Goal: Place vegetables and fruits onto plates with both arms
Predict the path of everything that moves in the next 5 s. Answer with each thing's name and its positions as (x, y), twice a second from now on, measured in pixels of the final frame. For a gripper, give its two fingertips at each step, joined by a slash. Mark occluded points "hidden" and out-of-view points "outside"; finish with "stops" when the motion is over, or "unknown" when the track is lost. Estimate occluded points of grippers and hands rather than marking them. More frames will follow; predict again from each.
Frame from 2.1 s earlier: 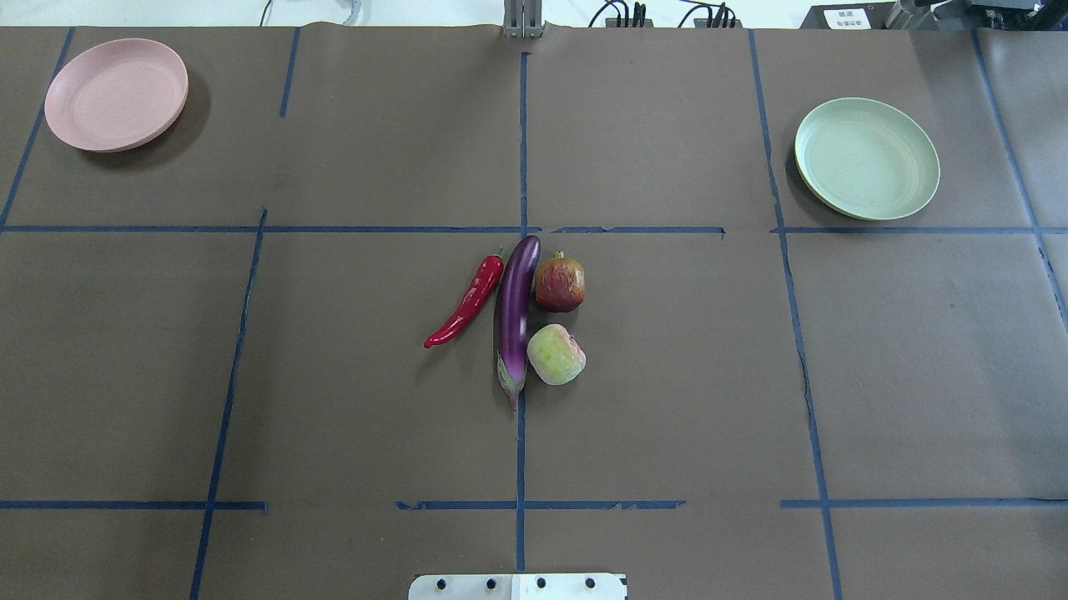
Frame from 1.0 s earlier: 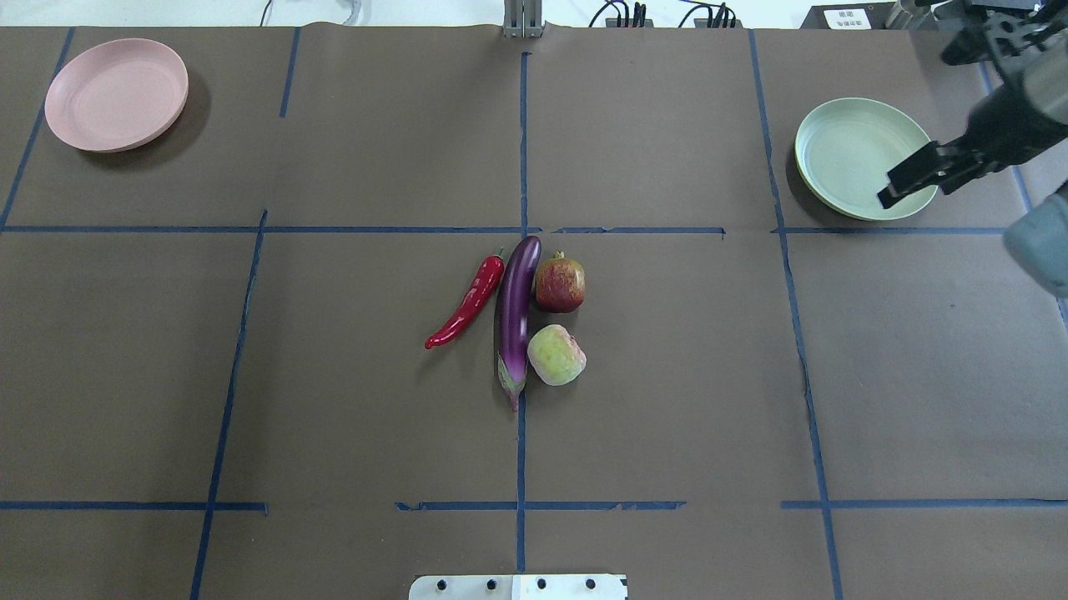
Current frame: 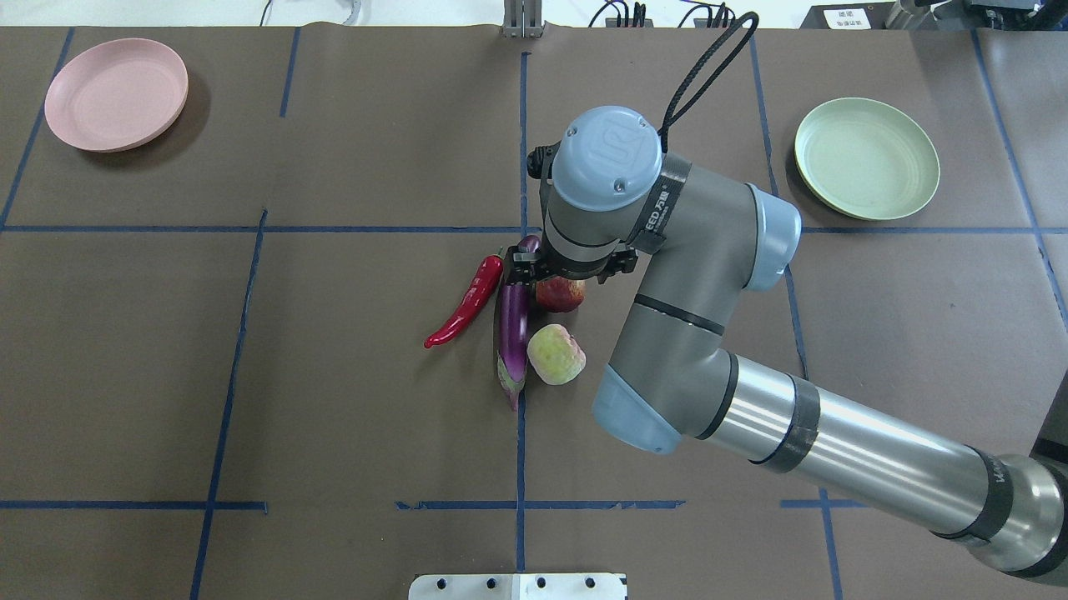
pale green peach: (556, 353) (556, 353) (556, 353) (562, 352) (597, 305) (703, 210) (818, 152) (869, 153) (897, 172) (903, 178) (903, 178)
robot's right gripper: (530, 285)/(596, 278) (525, 330)/(588, 313) (526, 357)/(586, 336) (533, 355)/(585, 336) (561, 303)/(608, 291) (676, 204)/(723, 193) (802, 142)/(843, 128) (854, 142)/(889, 129) (880, 167)/(915, 154) (880, 165)/(932, 147) (932, 131)/(994, 116)

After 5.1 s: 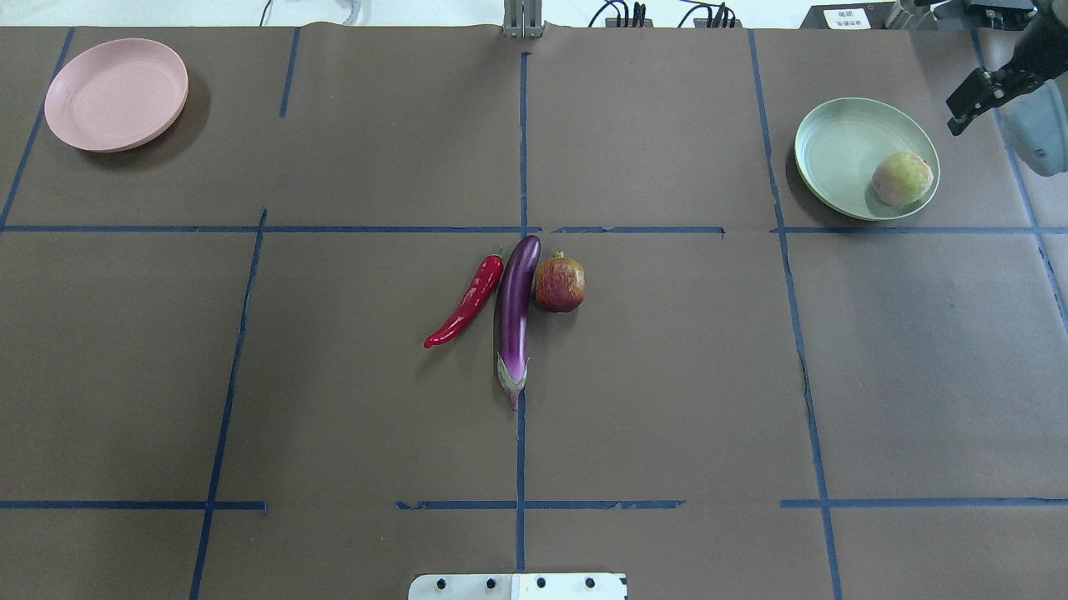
purple eggplant: (516, 317) (516, 317) (516, 317) (516, 317) (516, 317) (513, 317) (510, 290) (429, 202) (258, 107) (158, 87) (91, 92)
robot's left gripper: outside outside (180, 223)/(244, 234) (387, 334)/(455, 336) (464, 348)/(527, 346) (487, 349)/(523, 348) (499, 338)/(518, 337) (433, 242)/(452, 237) (249, 130)/(267, 126) (111, 98)/(130, 97) (65, 114)/(85, 116)
robot's right gripper: (955, 133)/(1020, 117) outside outside outside outside outside outside outside outside stops

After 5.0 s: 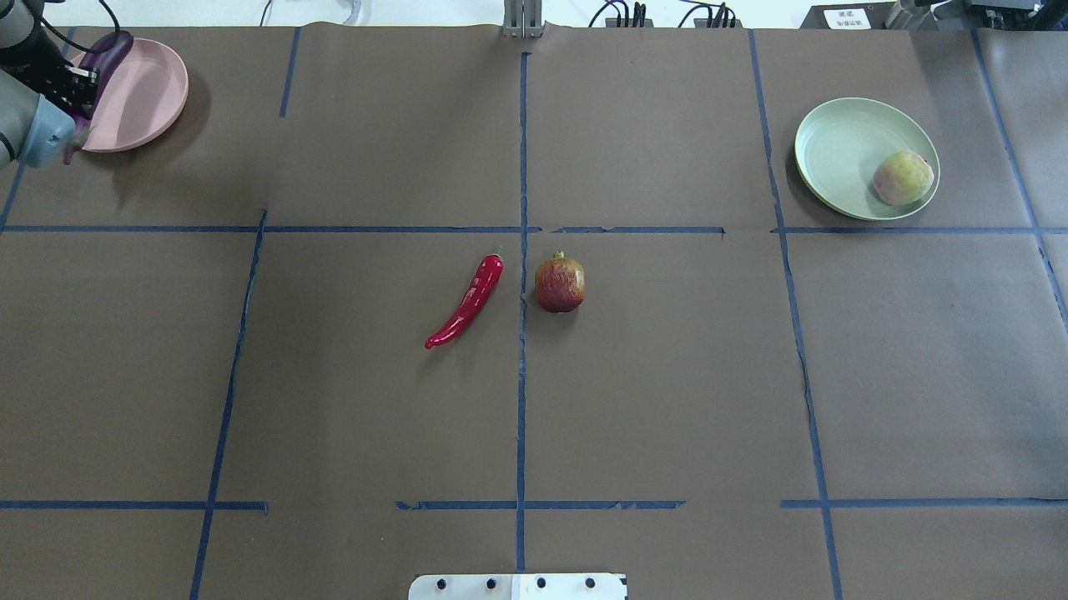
red pomegranate: (559, 283) (559, 283) (559, 283) (559, 283) (559, 283) (559, 283) (559, 283) (559, 283) (562, 261) (669, 178) (830, 138)
robot's left gripper: (67, 114)/(87, 115) (34, 103)/(91, 110) (47, 94)/(107, 98) (56, 87)/(115, 92) (65, 90)/(123, 94) (67, 96)/(125, 97) (68, 101)/(127, 102) (69, 102)/(127, 103) stops
robot's right gripper: outside outside (1008, 209)/(1066, 189) (764, 224)/(830, 208) (588, 251)/(655, 243) (533, 263)/(597, 255) (529, 277)/(590, 269) (530, 289)/(587, 280) (537, 265)/(584, 258) (646, 177)/(693, 164) (808, 150)/(847, 127)

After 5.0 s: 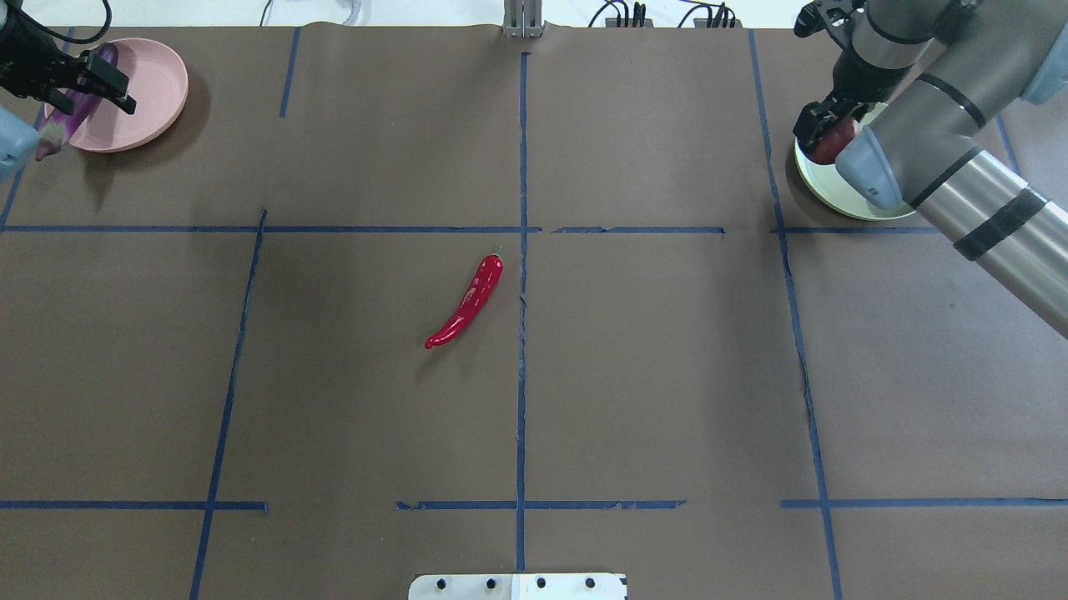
red pomegranate: (829, 137) (843, 151) (843, 162) stops
red chili pepper: (469, 303) (469, 303) (469, 303) (469, 303) (469, 303) (469, 303) (469, 304) (470, 316) (442, 291) (391, 233) (265, 154)
robot's left gripper: (73, 110)/(131, 110) (74, 109)/(132, 110) (94, 116)/(149, 115) (184, 151)/(235, 155) (309, 205)/(362, 212) (421, 263)/(472, 277) (468, 289)/(516, 302) (469, 293)/(510, 305) (479, 294)/(497, 299) (437, 233)/(455, 236) (273, 127)/(292, 126)
robot's right gripper: (800, 149)/(840, 127) (833, 160)/(867, 138) (837, 146)/(886, 126) (950, 119)/(1008, 109) outside outside outside stops

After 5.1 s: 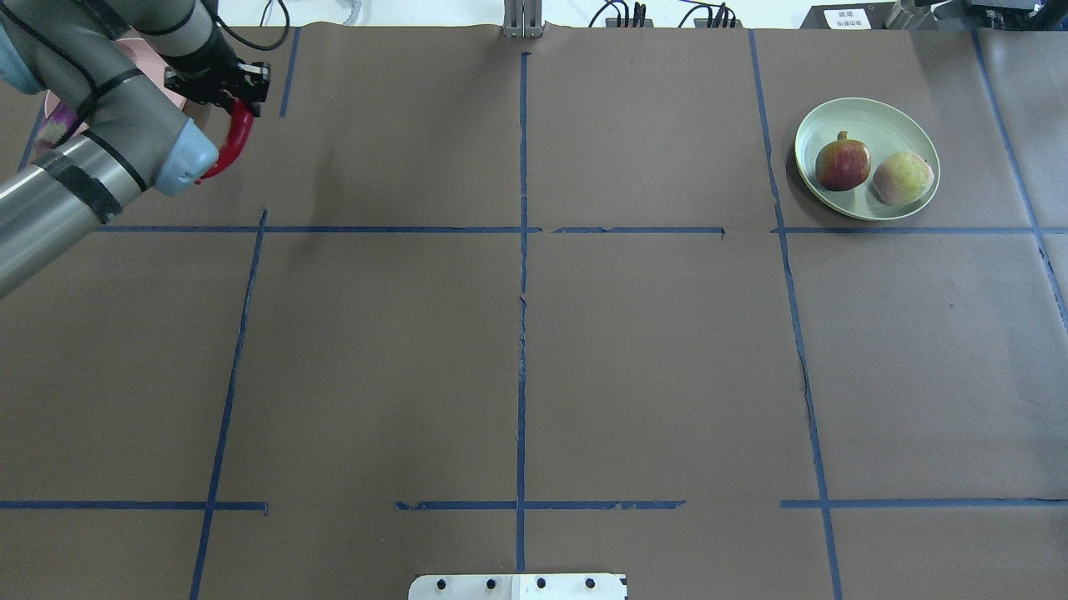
red chili pepper: (232, 137) (114, 112) (102, 114) stops
robot's left gripper: (238, 115)/(258, 114) (122, 90)/(143, 93) (94, 89)/(143, 99) (47, 77)/(109, 97) (2, 101)/(68, 121) outside outside outside outside outside outside

